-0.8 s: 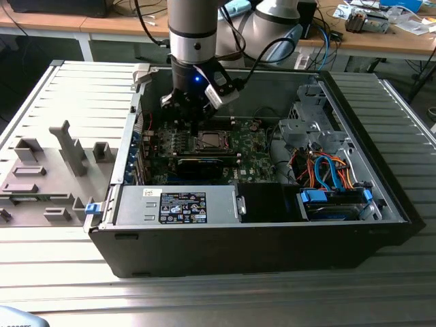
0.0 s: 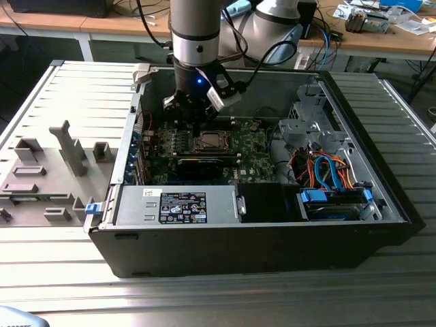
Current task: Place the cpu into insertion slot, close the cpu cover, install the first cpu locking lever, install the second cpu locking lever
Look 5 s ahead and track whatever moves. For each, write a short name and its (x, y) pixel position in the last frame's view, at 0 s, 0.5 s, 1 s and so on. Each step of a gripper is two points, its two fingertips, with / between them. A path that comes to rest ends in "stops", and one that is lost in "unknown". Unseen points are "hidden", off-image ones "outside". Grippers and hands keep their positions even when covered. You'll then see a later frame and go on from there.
gripper: (198, 138)/(198, 139) (200, 143)/(200, 143) (200, 144)/(200, 144) (199, 146)/(199, 146) (196, 148)/(195, 148) (194, 152)/(194, 152) (193, 156)/(193, 156) (193, 156)/(193, 156) (193, 155)/(193, 155) (193, 154)/(193, 154) (193, 152)/(193, 152)

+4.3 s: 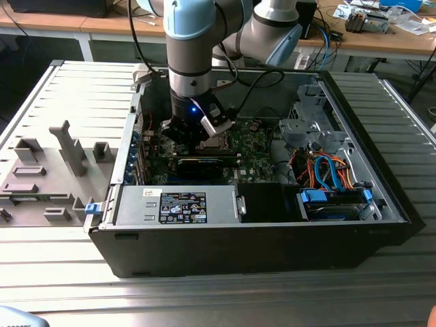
metal cpu locking lever: (197, 145) (200, 146) (203, 147) (207, 147) (209, 148) stops
gripper: (193, 155)/(193, 155) (193, 153)/(193, 153) (195, 150)/(195, 150) (206, 150)/(206, 150) (211, 149)/(211, 149) (213, 145)/(212, 145) (213, 140)/(213, 140) (214, 136)/(214, 136) (214, 132)/(214, 132) (214, 127)/(214, 127) (214, 127)/(214, 127)

